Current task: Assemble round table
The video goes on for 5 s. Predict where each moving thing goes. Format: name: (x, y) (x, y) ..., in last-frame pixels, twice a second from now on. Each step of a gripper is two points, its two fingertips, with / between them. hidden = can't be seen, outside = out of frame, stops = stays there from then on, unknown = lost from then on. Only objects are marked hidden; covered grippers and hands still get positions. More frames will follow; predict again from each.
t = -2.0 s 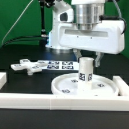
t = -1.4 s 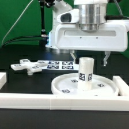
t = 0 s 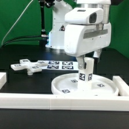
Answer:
gripper: (84, 68)/(94, 63) (88, 69)/(90, 63) (88, 69)/(87, 63) (87, 68)/(88, 64) (83, 68)/(91, 64) (81, 67)/(92, 65) (77, 67)/(95, 65) (66, 56)/(85, 54) (54, 56)/(73, 55) (38, 54)/(58, 54) (24, 55)/(43, 55)

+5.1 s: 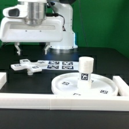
white cross-shaped table base: (29, 66) (29, 66) (29, 66) (29, 66) (29, 66) (29, 66) (29, 66) (34, 66) (49, 60) (66, 52) (75, 48)
gripper: (21, 55)/(40, 55) (19, 56)/(38, 56) (17, 58)/(35, 59) (19, 61)/(36, 63) (20, 62)/(38, 63) (20, 64)/(38, 65) (20, 66)/(38, 67) (25, 66)/(37, 67) (47, 59)/(59, 60) (64, 48)/(77, 49) (65, 48)/(78, 49)

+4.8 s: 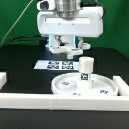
white cross-shaped table base: (70, 50) (83, 45) (85, 46) (86, 48) (86, 52) (86, 54) (86, 54) (86, 54) (87, 54) stops
gripper: (64, 49)/(77, 50) (79, 43)/(93, 44) (76, 47)/(91, 47) (81, 48)/(96, 49) (80, 50)/(95, 51) (79, 53)/(95, 54) (79, 53)/(94, 54) (79, 53)/(94, 54) (81, 54)/(94, 54) (84, 54)/(90, 54) (87, 53)/(87, 55)

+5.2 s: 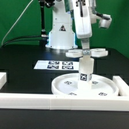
gripper: (87, 53)/(87, 54) (89, 40)/(93, 41) (86, 41)/(98, 42) (84, 42)/(102, 41) (81, 41)/(104, 40) (81, 41)/(103, 38) (86, 43)/(101, 40) (88, 46)/(95, 42) (88, 48)/(91, 44) (87, 54)/(90, 49) (86, 55)/(89, 50)

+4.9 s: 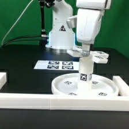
white cross-shaped table base: (88, 55) (87, 55) (85, 54) (85, 54) (85, 54) (87, 55) (87, 55) stops
gripper: (86, 55)/(90, 50) (85, 56)/(88, 50) (84, 55)/(87, 51) (81, 54)/(88, 51) (79, 54)/(92, 53) (79, 53)/(94, 54) (81, 53)/(95, 55) (85, 53)/(92, 56) (87, 53)/(89, 56) (89, 53)/(89, 57) (89, 48)/(91, 51)

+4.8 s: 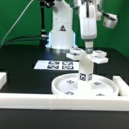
gripper: (89, 48)/(91, 51) (87, 48)/(97, 52) (85, 47)/(102, 50) (82, 48)/(105, 49) (83, 49)/(106, 48) (87, 49)/(107, 47) (88, 49)/(101, 46) (89, 50)/(95, 46) (88, 54)/(88, 49) (85, 60)/(86, 54) (84, 60)/(86, 55)

